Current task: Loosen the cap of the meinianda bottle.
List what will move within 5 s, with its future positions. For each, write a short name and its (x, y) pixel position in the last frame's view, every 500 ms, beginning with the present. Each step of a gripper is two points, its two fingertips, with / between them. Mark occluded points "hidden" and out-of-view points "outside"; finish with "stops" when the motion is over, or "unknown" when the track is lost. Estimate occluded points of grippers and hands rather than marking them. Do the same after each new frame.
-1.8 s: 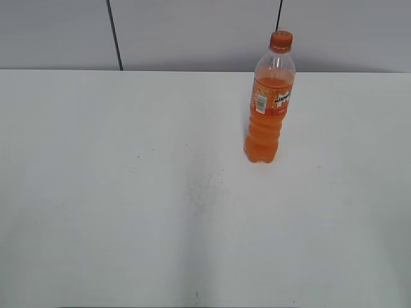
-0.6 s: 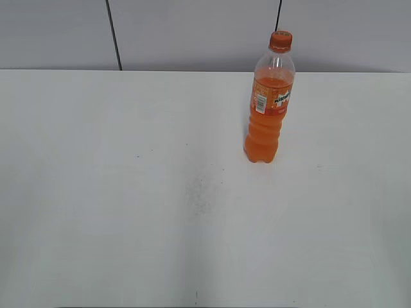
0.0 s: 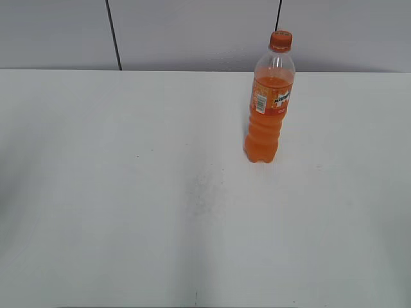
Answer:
robot's left gripper: outside outside outside/(21, 58) (89, 74)/(104, 85) (131, 80)/(142, 102) (184, 87)/(191, 111) (232, 85)/(238, 107) (266, 90)/(271, 110) (287, 98)/(293, 118) (291, 107)/(296, 125) (287, 110)/(290, 124)

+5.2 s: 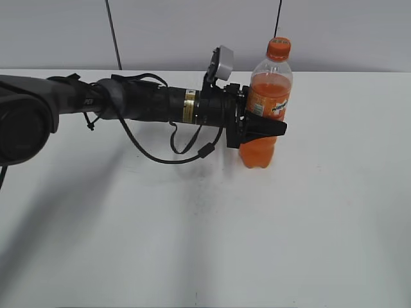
orange Mirinda soda bottle: (266, 107) (241, 123) (216, 139) (201, 144) (197, 145) (197, 147) (204, 148) (213, 148) stops
robot's left gripper: (286, 112)/(288, 127) (260, 127)/(263, 144) (238, 137)/(242, 158) (215, 146)/(220, 166) (216, 147)/(221, 167) (217, 150)/(221, 171) (222, 149)/(228, 169) (230, 149)/(237, 169) stops

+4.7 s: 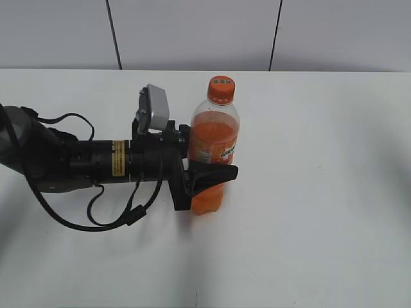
robot's right gripper: outside outside (353, 54)/(391, 66) (257, 39)/(295, 55) (211, 66)/(252, 81) (201, 83)/(241, 95) (205, 88)/(237, 98) (209, 92)/(232, 98) (210, 96)/(230, 95) (209, 102)/(220, 91) (213, 105)/(215, 89)

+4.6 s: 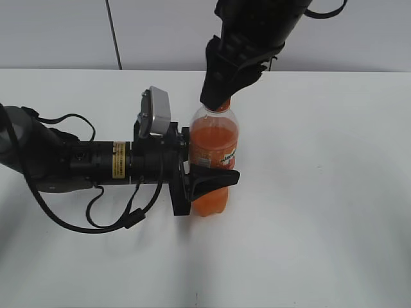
robot's right gripper: (210, 103)/(218, 91) (215, 105)/(213, 89) (219, 105)/(209, 87) (219, 105)/(208, 87) (219, 107)/(209, 85) (212, 102)/(204, 72) (195, 78)/(226, 74) (202, 71)/(241, 82) (195, 83)/(235, 94) (196, 93)/(230, 102) (202, 96)/(225, 100)

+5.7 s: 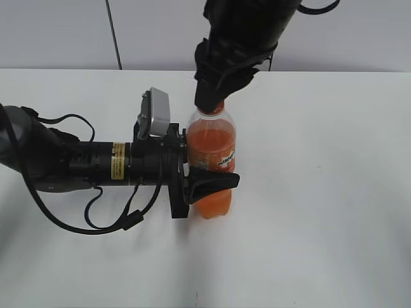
robot's right gripper: (205, 106)/(215, 93) (211, 107)/(208, 89) (214, 107)/(203, 89) (214, 108)/(203, 89) (213, 111)/(202, 87) (190, 90)/(190, 62) (170, 62)/(204, 62) (193, 51)/(231, 59) (198, 67)/(236, 76) (187, 90)/(224, 96) (189, 95)/(225, 100)

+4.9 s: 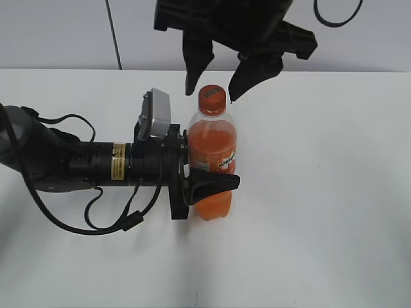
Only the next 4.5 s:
robot's right gripper: (190, 90)/(227, 96) (196, 98)/(220, 101) (197, 102)/(218, 97) (202, 109)/(208, 93) (209, 112)/(201, 93) (211, 112)/(199, 93) (209, 112)/(199, 93) (209, 116)/(196, 90) (181, 72)/(193, 47) (175, 48)/(213, 48)

